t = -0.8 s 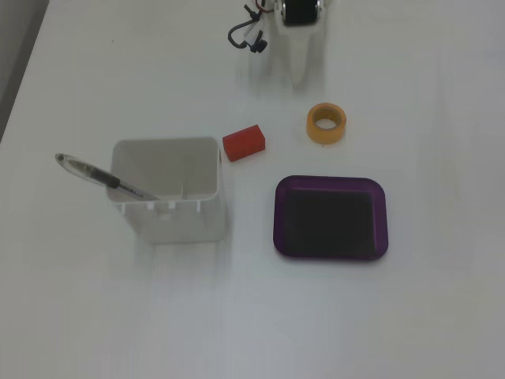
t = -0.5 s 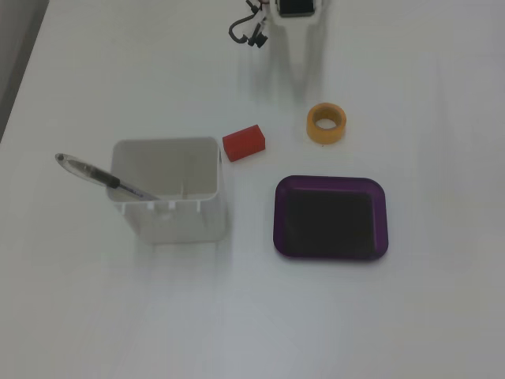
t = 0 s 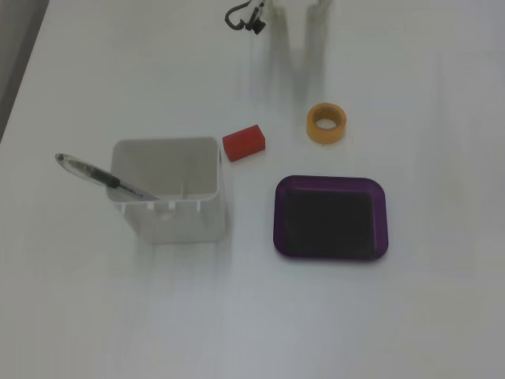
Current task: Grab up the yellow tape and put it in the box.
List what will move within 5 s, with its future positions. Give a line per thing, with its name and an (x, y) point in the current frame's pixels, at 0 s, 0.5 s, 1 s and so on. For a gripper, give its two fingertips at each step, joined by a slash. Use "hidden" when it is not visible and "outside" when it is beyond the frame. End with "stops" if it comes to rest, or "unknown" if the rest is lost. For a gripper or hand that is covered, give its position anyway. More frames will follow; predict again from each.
yellow tape roll: (326, 123) (326, 123) (326, 123) (326, 123) (325, 109) (353, 75) (344, 122) (324, 189) (320, 214) (320, 219) (320, 219)
gripper: (299, 62)/(299, 62) (312, 73)/(313, 85) (326, 86)/(330, 100) (325, 100)/(329, 115) (326, 98)/(326, 99) (351, 66)/(351, 66) (363, 140)/(363, 140) (328, 187)/(328, 187) (323, 189)/(323, 191) (314, 140)/(315, 150) outside

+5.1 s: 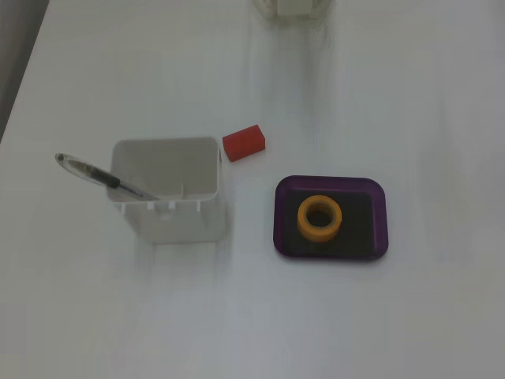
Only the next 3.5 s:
gripper: outside (301, 40)/(301, 42) (291, 48)/(291, 50) (280, 57)/(280, 57) (281, 62)/(281, 62) (282, 66)/(281, 66) stops

